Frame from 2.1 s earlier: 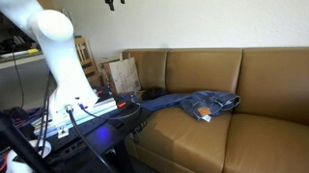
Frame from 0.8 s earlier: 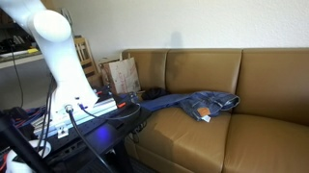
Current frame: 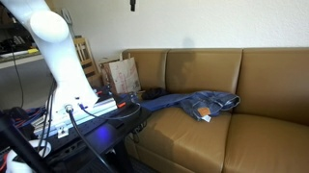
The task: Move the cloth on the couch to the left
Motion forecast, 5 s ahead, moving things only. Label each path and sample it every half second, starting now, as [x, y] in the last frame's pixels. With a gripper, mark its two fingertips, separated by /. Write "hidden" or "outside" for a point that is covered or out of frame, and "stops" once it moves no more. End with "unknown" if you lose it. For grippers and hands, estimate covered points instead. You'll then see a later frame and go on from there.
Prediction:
gripper: [134, 5]/[134, 11] [141, 24]/[143, 28] [154, 35]/[157, 37] [163, 53]/[168, 53] [171, 58]/[175, 56] [183, 75]/[188, 70] [186, 77]/[192, 73] [198, 86]/[203, 79] [200, 90]/[205, 82] [195, 90]/[200, 82] [200, 85]/[204, 77]

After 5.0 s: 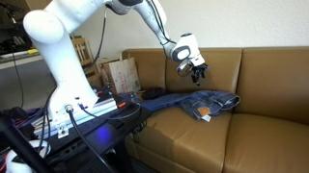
blue jeans: [196, 102] [196, 102] [196, 102] [196, 102] [196, 102] [196, 102] [195, 102] [195, 103] [195, 103] [193, 103] [187, 100]
gripper: [200, 85]/[204, 77] [203, 83]/[209, 76] [202, 91]/[207, 84] [207, 97]/[209, 91] [214, 92]/[214, 84] [209, 94]/[210, 86] [200, 96]/[201, 89] [202, 98]/[204, 95] [205, 98]/[205, 98] [200, 93]/[200, 93] [187, 85]/[187, 85]

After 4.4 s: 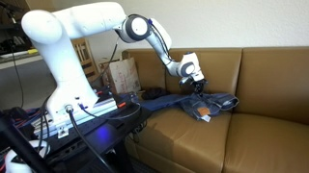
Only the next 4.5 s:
blue jeans: [195, 103] [188, 101] [182, 98] [171, 94] [159, 91] [153, 91] [148, 90] [146, 90] [147, 90] [148, 91]
small black cloth bundle: [154, 93] [151, 93] [149, 93] [147, 93] [145, 93] hidden hidden hidden hidden hidden
gripper: [202, 96]/[202, 95] [190, 87]/[191, 86] [180, 82]/[180, 82] [168, 80]/[168, 80] [145, 75]/[145, 75] [141, 76]/[141, 76] [130, 77]/[130, 76] [126, 80]/[125, 77] [132, 86]/[128, 81] [140, 88]/[134, 86]

